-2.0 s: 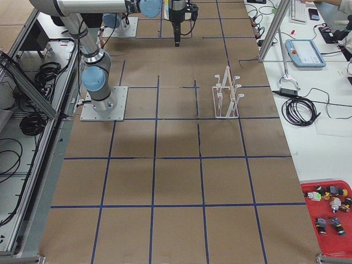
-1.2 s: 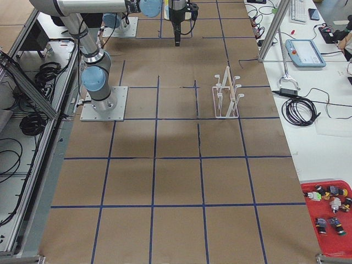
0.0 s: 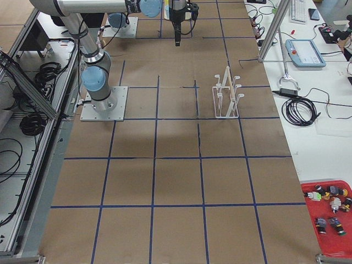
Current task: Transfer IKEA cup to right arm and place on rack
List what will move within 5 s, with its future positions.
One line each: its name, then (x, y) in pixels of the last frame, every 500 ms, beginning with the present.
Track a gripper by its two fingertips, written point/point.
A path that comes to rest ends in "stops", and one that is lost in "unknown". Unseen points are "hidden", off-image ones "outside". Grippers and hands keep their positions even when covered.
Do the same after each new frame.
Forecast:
robot's left gripper: outside outside outside outside/(184, 4) (185, 4)/(185, 10) (185, 8)/(185, 14) (186, 9)/(186, 15) (186, 12)/(186, 13) (186, 9)/(186, 10) outside outside
robot's right gripper: (178, 35)/(178, 46) (178, 35)/(178, 46) (177, 35)/(178, 46) (177, 36)/(178, 46) (178, 35)/(178, 46) (178, 35)/(178, 46) (178, 36)/(178, 46) (178, 36)/(178, 46) (179, 35)/(180, 46) (186, 27)/(187, 41) (191, 13)/(191, 29)

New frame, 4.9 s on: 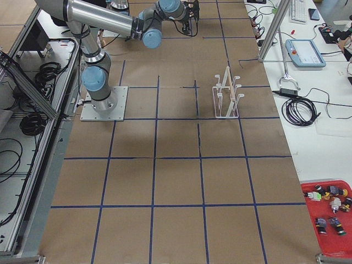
white cup: hidden hidden (218, 0) (219, 3) (216, 9) (214, 16) (213, 19) (212, 21) stops
robot's left gripper: outside outside outside (216, 1)/(215, 1) (213, 11)/(213, 11) (210, 16)/(210, 16) (206, 21)/(206, 21) stops
robot's right gripper: (190, 14)/(190, 30) (201, 11)/(198, 27) (206, 17)/(201, 32) (207, 23)/(200, 38) (204, 27)/(197, 41) (206, 25)/(199, 39) (210, 23)/(203, 36) (212, 20)/(205, 34) (215, 19)/(208, 32) (217, 19)/(210, 32) (219, 19)/(212, 32)

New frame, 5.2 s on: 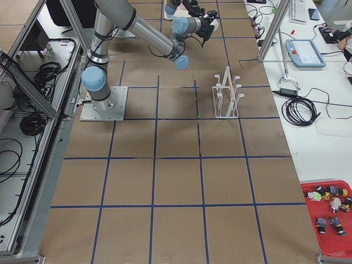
white cup: (212, 24) (212, 24) (212, 24) (212, 24) (212, 24) (213, 24) (215, 26) (224, 31) (232, 40) (240, 49) (244, 57)
robot's left gripper: (206, 22)/(206, 22) (206, 22)/(206, 22) (206, 22)/(206, 22) (206, 22)/(206, 22) (209, 21)/(204, 22) (209, 17)/(201, 18) (206, 6)/(199, 7) (210, 7)/(206, 8) (209, 12)/(209, 15) (201, 4)/(203, 9) outside
robot's right gripper: (219, 18)/(212, 32) (219, 19)/(212, 32) (219, 20)/(213, 31) (218, 21)/(213, 30) (218, 21)/(213, 30) (219, 21)/(214, 30) (221, 23)/(216, 32) (230, 27)/(226, 37) (237, 33)/(236, 45) (244, 44)/(246, 54) (249, 53)/(253, 62)

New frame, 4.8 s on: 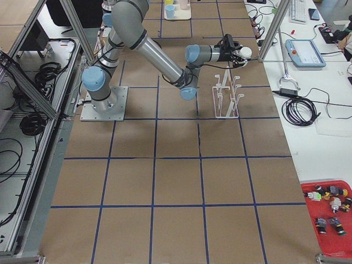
white cup: (244, 54) (243, 60) (242, 66) (241, 73) (239, 77) (237, 82) stops
robot's left gripper: outside/(200, 2) outside outside outside outside outside/(172, 0) (172, 3)/(171, 8) (172, 7)/(171, 12) (171, 9)/(170, 15) (170, 10)/(170, 15) (170, 13)/(170, 13)
robot's right gripper: (248, 49)/(251, 59) (249, 57)/(253, 65) (248, 62)/(252, 70) (245, 65)/(249, 73) (243, 65)/(248, 74) (242, 62)/(248, 73) (241, 51)/(249, 62) (240, 39)/(249, 50) (234, 28)/(241, 42) (228, 17)/(232, 33) (229, 15)/(227, 33)

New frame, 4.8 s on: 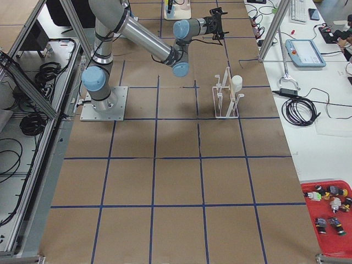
light blue cup: (170, 12) hidden hidden hidden hidden hidden hidden (223, 7) (220, 14) (218, 18) (218, 18)
robot's left gripper: (170, 12)/(170, 15) (170, 11)/(170, 11) (173, 0)/(173, 0) outside outside outside outside (218, 7)/(218, 7) (213, 14)/(213, 14) (211, 17)/(211, 17) (211, 18)/(210, 18)
robot's right gripper: (227, 15)/(229, 32) (229, 15)/(224, 31) (226, 17)/(219, 31) (225, 15)/(218, 30) (225, 16)/(218, 31) (224, 23)/(215, 36) (224, 22)/(216, 35) (225, 20)/(217, 33) (224, 18)/(217, 32) (221, 18)/(214, 31) (222, 15)/(215, 28)

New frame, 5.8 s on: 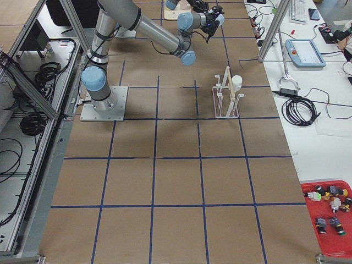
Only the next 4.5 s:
light blue cup: (218, 19) (218, 19) (218, 19) (218, 19) (218, 19) (218, 18) (219, 17) (225, 24) (235, 35) (245, 45)
robot's left gripper: (211, 18)/(211, 18) (211, 18)/(211, 18) (211, 17)/(211, 17) (211, 17)/(211, 17) (212, 16)/(210, 16) (214, 14)/(208, 15) (216, 5)/(209, 6) outside outside outside/(210, 1)
robot's right gripper: (224, 14)/(217, 28) (224, 14)/(217, 28) (224, 15)/(218, 27) (224, 16)/(219, 25) (224, 16)/(219, 25) (224, 15)/(219, 25) (224, 15)/(219, 25) (232, 16)/(227, 26) (241, 22)/(239, 34) (249, 39)/(252, 49)

